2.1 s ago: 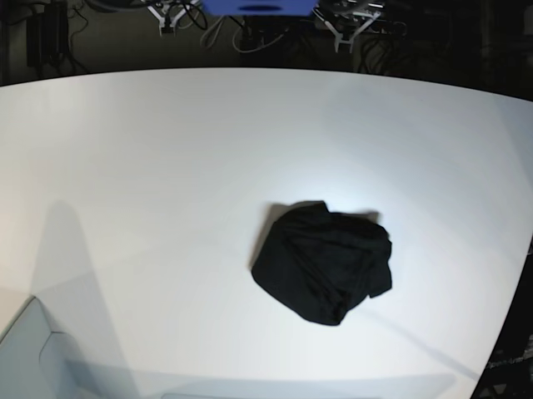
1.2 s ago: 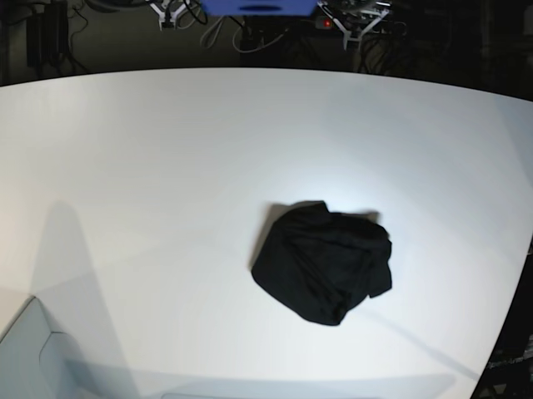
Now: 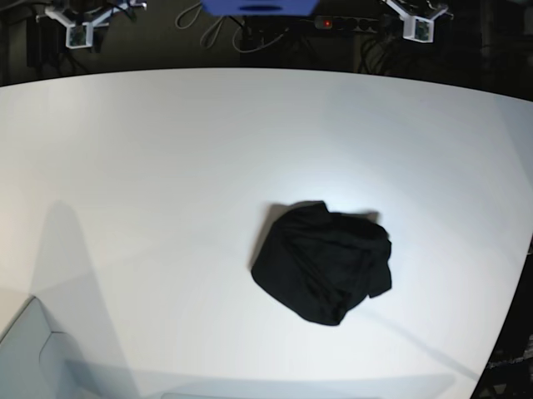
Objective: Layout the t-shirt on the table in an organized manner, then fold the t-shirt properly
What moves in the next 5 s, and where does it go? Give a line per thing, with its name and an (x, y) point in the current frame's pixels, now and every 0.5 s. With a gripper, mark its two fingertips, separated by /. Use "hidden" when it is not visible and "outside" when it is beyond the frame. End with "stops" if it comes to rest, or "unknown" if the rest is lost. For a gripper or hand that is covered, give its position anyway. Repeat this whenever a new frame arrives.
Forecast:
black t-shirt: (323, 261) (323, 261) (323, 261) (323, 261) (323, 261) (343, 255) (393, 267) (403, 286) (379, 285) (264, 248) (241, 241)
robot's left gripper: (378, 45)/(378, 45) (389, 108)/(389, 108) (424, 205)/(398, 207) (393, 236)/(371, 241) (387, 240)/(366, 246) (367, 285)/(366, 285) (406, 348)/(404, 348) (466, 368)/(464, 369) (300, 347)/(299, 347) (200, 282)/(157, 258) (380, 308)/(328, 313)
robot's right gripper: (96, 58)/(95, 58) (144, 149)/(138, 149) (225, 191)/(201, 195) (219, 178)/(195, 182) (215, 172)/(192, 177) (212, 173)/(188, 177) (168, 181)/(145, 183) (155, 176)/(133, 177) (149, 176)/(127, 176) (131, 165)/(109, 164) (130, 165)/(108, 164)

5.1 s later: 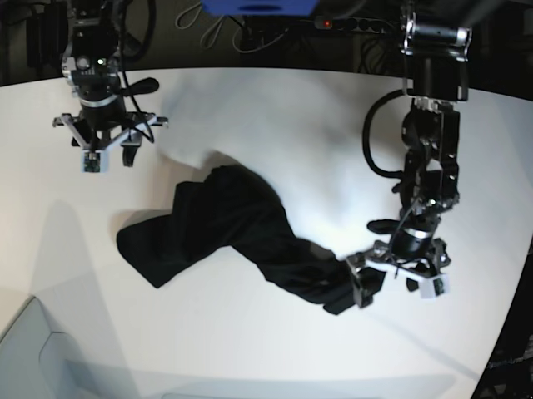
black t-shirt: (241, 241) (241, 241) (239, 241) (237, 241) (264, 266) (299, 296) (330, 315) (363, 328) (401, 341) (341, 311) (311, 291)
robot's left gripper: (401, 300)/(354, 311) (403, 259)/(363, 277) (382, 269)/(340, 283) (357, 285)/(346, 288) (370, 356)/(367, 356) outside outside outside outside (223, 330)/(221, 330) (218, 246)/(193, 239)
robot's right gripper: (130, 166)/(108, 165) (132, 171)/(110, 170) (131, 172)/(109, 171) (131, 172)/(109, 171) (130, 170)/(108, 169) (129, 175)/(107, 174) (128, 181)/(106, 179) (128, 179)/(106, 178) (128, 180)/(106, 178) (126, 178)/(104, 176) (93, 173)/(72, 169)

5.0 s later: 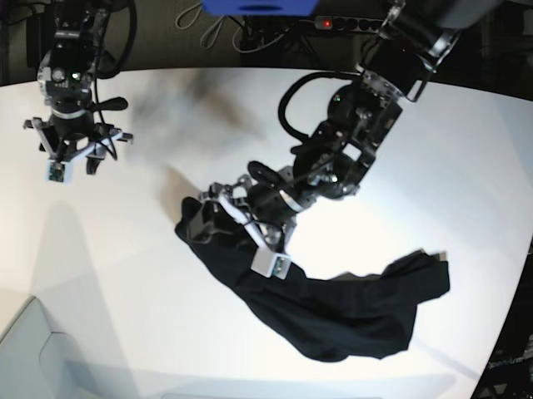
black t-shirt: (311, 291) (311, 291) (311, 291) (311, 291) (311, 291) (313, 288) (319, 281) (343, 256) (355, 236) (354, 227) (352, 230)
robot's left gripper: (218, 246)/(193, 239) (436, 269)/(415, 284) (455, 247)/(435, 265) (452, 263)/(434, 283) (440, 266)/(422, 286) (434, 276)/(433, 277) (468, 267)/(467, 268) (464, 189)/(464, 190) (437, 121)/(436, 121) (431, 102)/(431, 102) (432, 97)/(431, 97)
robot's right gripper: (93, 173)/(72, 169) (103, 174)/(73, 167) (104, 173)/(74, 166) (104, 165)/(74, 158) (104, 161)/(74, 155) (104, 164)/(74, 157) (111, 180)/(80, 175) (200, 217)/(160, 225) (258, 236)/(220, 246) (279, 238)/(244, 247) (266, 248)/(253, 251)

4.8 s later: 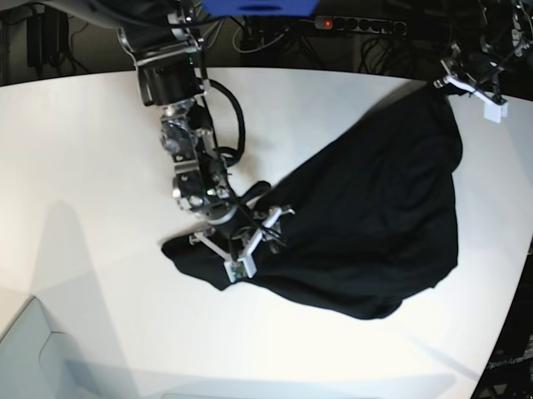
black t-shirt: (354, 224) (349, 240) (264, 238) (238, 235) (240, 234) (240, 234) (240, 233) (238, 237) (232, 249) (226, 261) (219, 308)
robot's left gripper: (432, 99)/(431, 99) (459, 117)/(458, 117) (504, 209)/(504, 209) (418, 258)/(418, 258) (288, 193)/(261, 187) (257, 191)/(226, 166) (265, 196)/(235, 171) (259, 191)/(236, 171) (239, 180)/(238, 179) (328, 287)/(327, 287) outside
robot's right gripper: (278, 250)/(248, 258) (210, 281)/(207, 281) (94, 303)/(91, 302) (90, 295)/(87, 294) (91, 289)/(88, 288) (93, 285)/(90, 284) (92, 285)/(90, 284) (93, 285)/(90, 284) (94, 284)/(91, 283) (84, 297)/(81, 296) outside

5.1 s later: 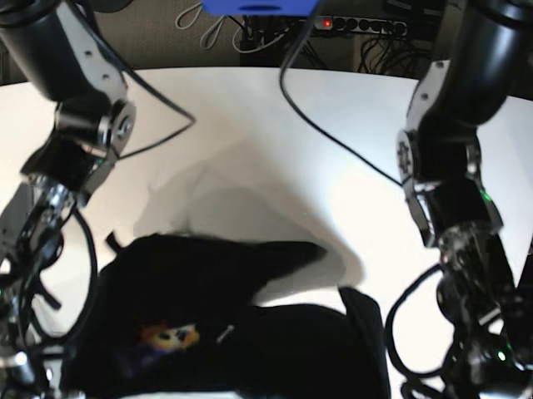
black t-shirt: (218, 323) (221, 338) (275, 321) (283, 252) (287, 210) (304, 196) (304, 196) (304, 196) (301, 195) (289, 191) (276, 186)
robot's left gripper: outside outside (442, 394)/(440, 394) (418, 204)/(417, 204) (449, 155)/(448, 155) (460, 136)/(452, 133) (505, 150)/(476, 144) (495, 166)/(466, 162) (493, 174)/(463, 171) (491, 176)/(461, 172) (457, 200)/(427, 198)
robot's right gripper: outside outside (83, 367)/(80, 367) (211, 215)/(208, 215) (222, 143)/(199, 148) (226, 135)/(197, 139) (241, 174)/(212, 182) (247, 182)/(219, 191) (253, 184)/(226, 192) (234, 201)/(232, 202) (116, 175)/(114, 175)

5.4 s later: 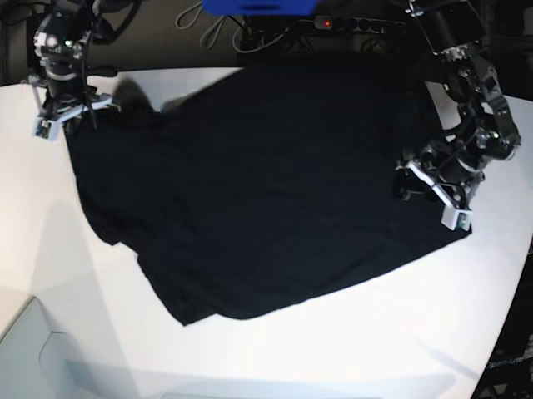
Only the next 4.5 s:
black t-shirt: (266, 183) (266, 183) (293, 180) (311, 174) (318, 173) (318, 173) (311, 174) (275, 182) (252, 187) (247, 188)
robot's left gripper: (425, 201)/(397, 197) (407, 180)/(380, 176) (444, 171)/(417, 167) (469, 217)/(441, 216) (450, 173)/(423, 171) (455, 170)/(428, 169) (455, 170)/(428, 169) (453, 187)/(426, 187) (447, 262)/(419, 263) (342, 233)/(315, 231)
robot's right gripper: (74, 132)/(72, 131) (69, 145)/(46, 135) (142, 207)/(119, 204) (196, 152)/(171, 156) (170, 218)/(143, 222) (174, 275)/(151, 275) (208, 257)/(185, 261) (130, 274)/(127, 273) (72, 280)/(69, 279) (124, 233)/(120, 233)

